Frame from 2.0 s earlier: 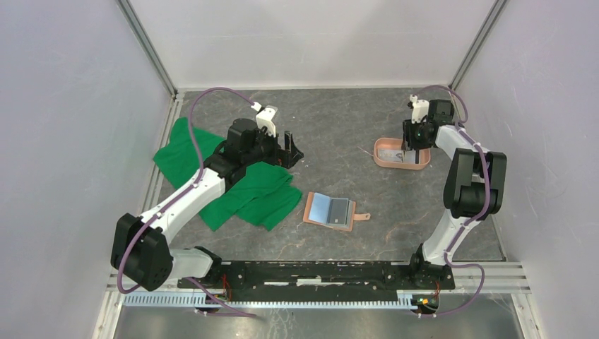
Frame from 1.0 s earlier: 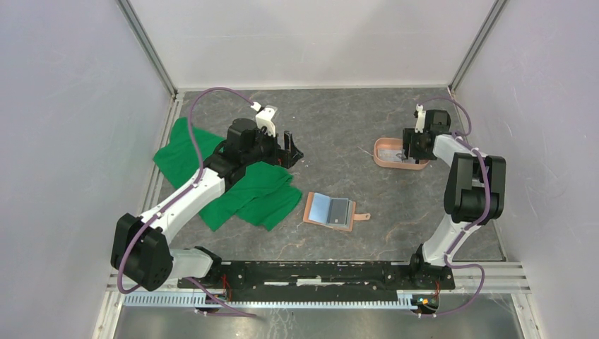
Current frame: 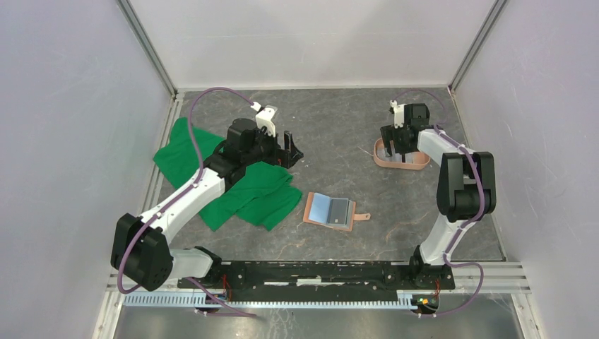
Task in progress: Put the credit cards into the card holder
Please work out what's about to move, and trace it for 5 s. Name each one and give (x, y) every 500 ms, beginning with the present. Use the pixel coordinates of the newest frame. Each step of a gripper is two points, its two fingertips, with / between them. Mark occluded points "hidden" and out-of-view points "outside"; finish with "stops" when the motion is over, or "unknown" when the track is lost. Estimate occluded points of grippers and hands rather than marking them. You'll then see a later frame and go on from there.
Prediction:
robot's left gripper: (281, 148)/(301, 154) (281, 148)/(301, 154) (281, 148)/(301, 154) (281, 148)/(301, 154) (281, 148)/(301, 155) (281, 148)/(301, 155) (281, 148)/(301, 155) (281, 148)/(301, 155) (281, 148)/(301, 155) (297, 150)/(313, 157) (353, 160)/(363, 161)
robot's right gripper: (389, 153)/(410, 148) (394, 154)/(416, 152) (400, 154)/(412, 153) (401, 153)/(419, 151) (402, 154)/(424, 153) (399, 152)/(417, 152) (401, 151)/(415, 151) (401, 147)/(415, 147) (398, 143)/(411, 143) (390, 139)/(402, 139) (389, 137)/(399, 139)

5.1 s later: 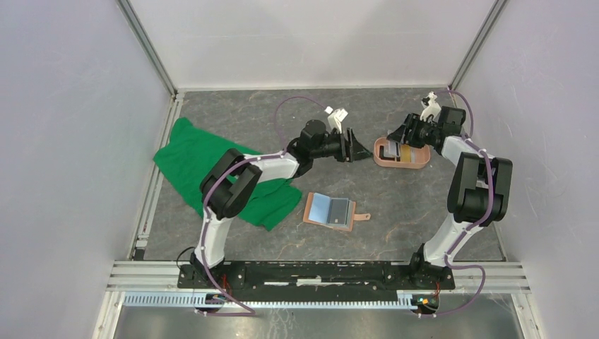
robot's left gripper: (364, 154)/(372, 155) (379, 149)/(385, 149) (384, 149)/(390, 149) (385, 148)/(390, 148) (386, 150)/(388, 150) (385, 150)/(388, 149) (384, 150)/(387, 150) (383, 150)/(385, 150) stops

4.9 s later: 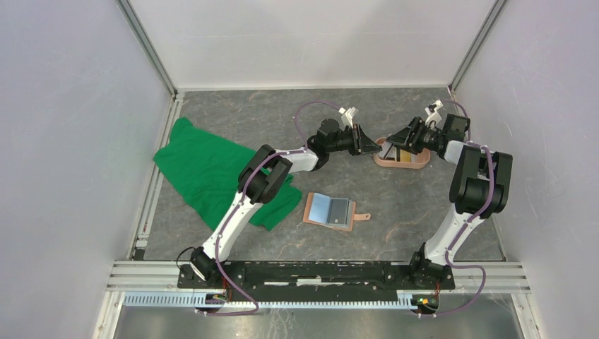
silver credit card with black stripe: (387, 148) (386, 147) (386, 147) (390, 149) (396, 149) (397, 147) (387, 164) (378, 176) (379, 175) (378, 176) (364, 178)
robot's left gripper: (380, 150)/(381, 149) (380, 150)/(381, 150) (379, 150)/(382, 149) (379, 150)/(382, 149) (375, 149)/(379, 149) (353, 133)/(363, 139) (331, 163)/(349, 171) (359, 175)/(374, 183) (367, 176)/(377, 180) (373, 174)/(378, 176) (369, 179)/(369, 179)
robot's right gripper: (387, 139)/(394, 144) (388, 139)/(394, 144) (389, 141)/(395, 145) (393, 143)/(401, 147) (399, 139)/(408, 142) (401, 131)/(411, 132) (387, 159)/(394, 159) (380, 166)/(386, 167) (380, 166)/(385, 167) (379, 167)/(384, 167) (376, 174)/(384, 169)

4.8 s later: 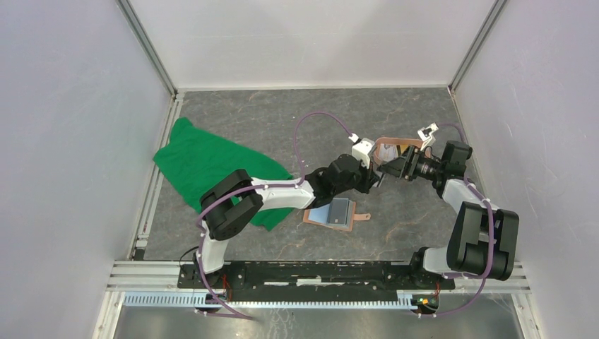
silver credit card with black stripe: (378, 177) (343, 179) (328, 192) (318, 207) (315, 209) (316, 208) (317, 206) stops
robot's left gripper: (377, 177)/(377, 177) (341, 185)/(341, 185) (313, 197)/(313, 197) (315, 207)/(315, 207) (312, 207)/(312, 207) (313, 208)/(313, 208) (315, 204)/(315, 204) (318, 205)/(318, 205) stops
robot's right gripper: (378, 167)/(384, 168) (379, 182)/(386, 163) (356, 215)/(352, 197) (349, 207)/(349, 206) (343, 212)/(343, 212) stops

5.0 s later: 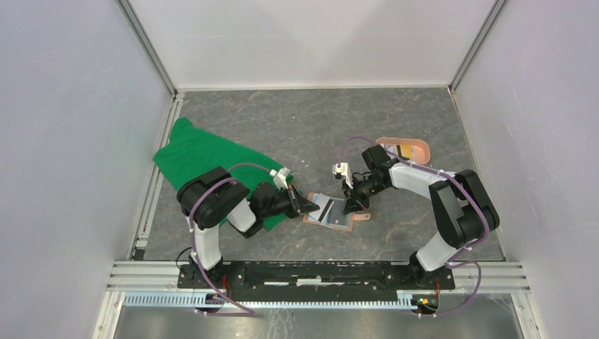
silver credit card with black stripe: (321, 208) (325, 209) (327, 210) (329, 210) (331, 210) (331, 210) (331, 210) (333, 212) (334, 213) stops
robot's left gripper: (319, 207)/(319, 207) (323, 209)/(323, 209) (325, 208)/(325, 208) (327, 208)/(327, 208) (329, 210)/(329, 210) (326, 208)/(335, 207) (324, 207)/(335, 208) (327, 209)/(338, 210) (326, 209)/(338, 211) (329, 212)/(341, 215) (332, 213)/(347, 216)

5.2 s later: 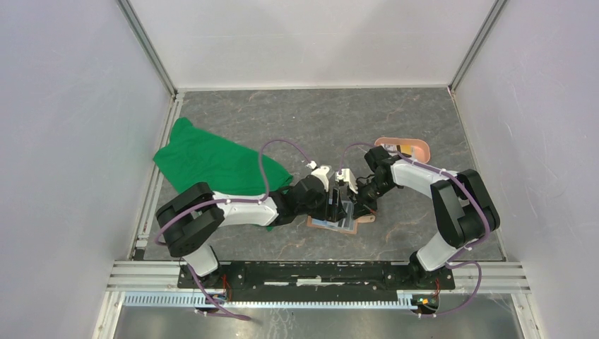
robot's left gripper: (330, 211)/(345, 215) (328, 212)/(344, 216) (333, 214)/(347, 217) (337, 214)/(350, 217) (342, 210)/(355, 214) (334, 210)/(347, 213) (336, 210)/(348, 212) (338, 213)/(346, 213) (335, 210)/(347, 212) (308, 168)/(326, 176) (291, 154)/(310, 161)
robot's right gripper: (352, 217)/(352, 217) (352, 217)/(352, 217) (352, 217)/(352, 217) (353, 217)/(353, 217) (355, 208)/(355, 208) (349, 214)/(349, 214) (350, 213)/(350, 213) (350, 213)/(350, 213) (356, 206)/(356, 203) (373, 172)/(382, 156) (393, 143)/(409, 139)

